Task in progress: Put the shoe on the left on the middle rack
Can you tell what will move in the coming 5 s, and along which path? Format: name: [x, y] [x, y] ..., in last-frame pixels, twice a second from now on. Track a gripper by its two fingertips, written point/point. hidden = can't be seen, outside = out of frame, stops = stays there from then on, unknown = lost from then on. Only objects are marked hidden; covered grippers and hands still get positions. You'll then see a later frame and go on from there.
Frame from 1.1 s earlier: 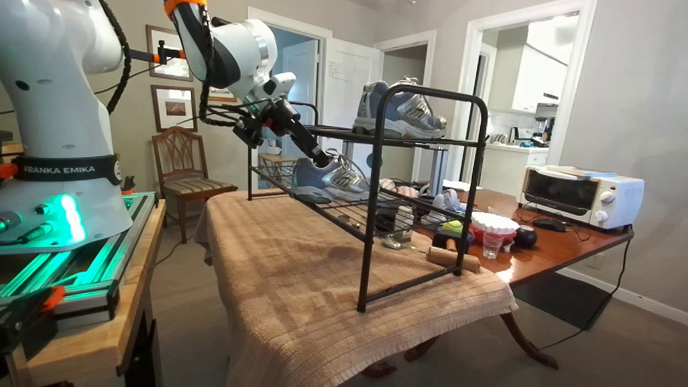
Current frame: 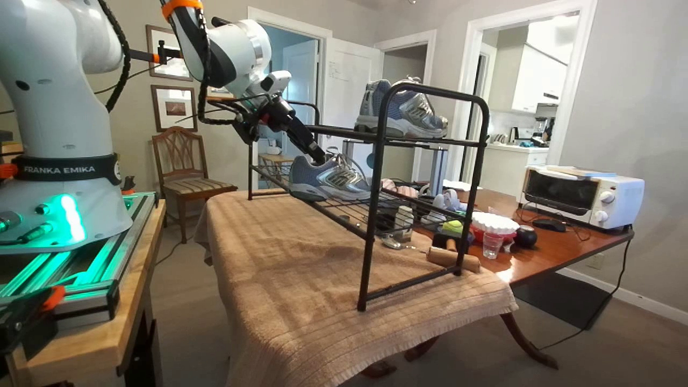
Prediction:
gripper: [323, 156]/[321, 160] [321, 154]/[319, 158] [319, 150]/[317, 155] [318, 150]/[316, 153] [314, 152]/[314, 152] [305, 154]/[305, 154] [300, 156]/[300, 156] [290, 164]/[290, 164] [279, 172]/[279, 172] [265, 153]/[265, 153] [253, 109]/[253, 109]

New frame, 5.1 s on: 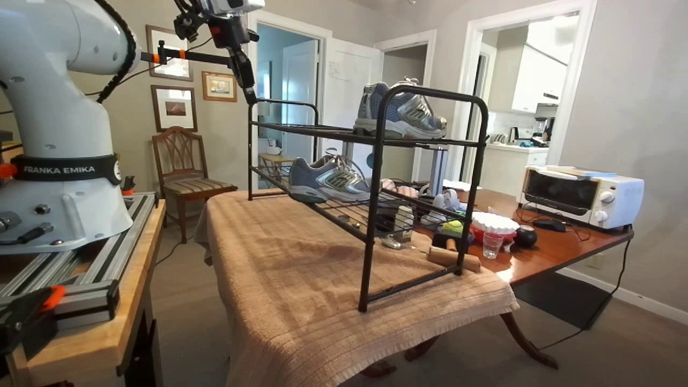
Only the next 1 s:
gripper: [253, 105]/[252, 105] [257, 88]/[253, 89] [261, 79]/[257, 82]

